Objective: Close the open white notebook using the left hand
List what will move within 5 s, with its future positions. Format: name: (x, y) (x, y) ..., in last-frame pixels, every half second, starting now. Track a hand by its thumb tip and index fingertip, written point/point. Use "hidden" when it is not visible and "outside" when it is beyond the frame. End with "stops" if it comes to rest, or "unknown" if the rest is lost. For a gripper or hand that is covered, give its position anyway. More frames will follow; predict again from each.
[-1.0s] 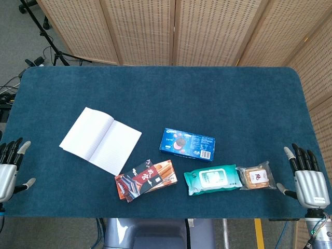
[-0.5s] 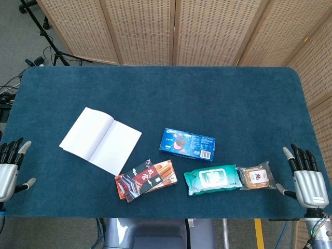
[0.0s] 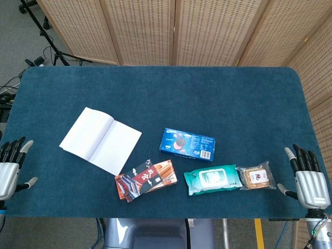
white notebook: (101, 141) (101, 141) (101, 141) (101, 141) (101, 141) (101, 141) (101, 141) (101, 141) (102, 140) (104, 138) (108, 134)
left robot hand: (36, 178)/(32, 141) (39, 178)/(37, 141) (43, 170)/(51, 136) (48, 165)/(62, 137) (56, 160)/(71, 135) (64, 156)/(78, 131) (69, 153)/(82, 128) (71, 154)/(85, 129) (71, 153)/(86, 129) (74, 150)/(87, 128) (76, 145)/(89, 126)

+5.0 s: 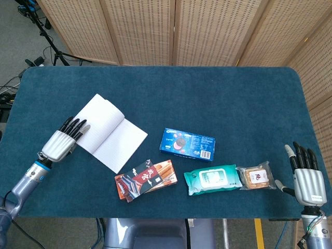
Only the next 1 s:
white notebook: (108, 134) (117, 133) (122, 143)
left robot hand: (76, 145)/(89, 126) (88, 141)/(99, 122) (91, 145)/(101, 126)

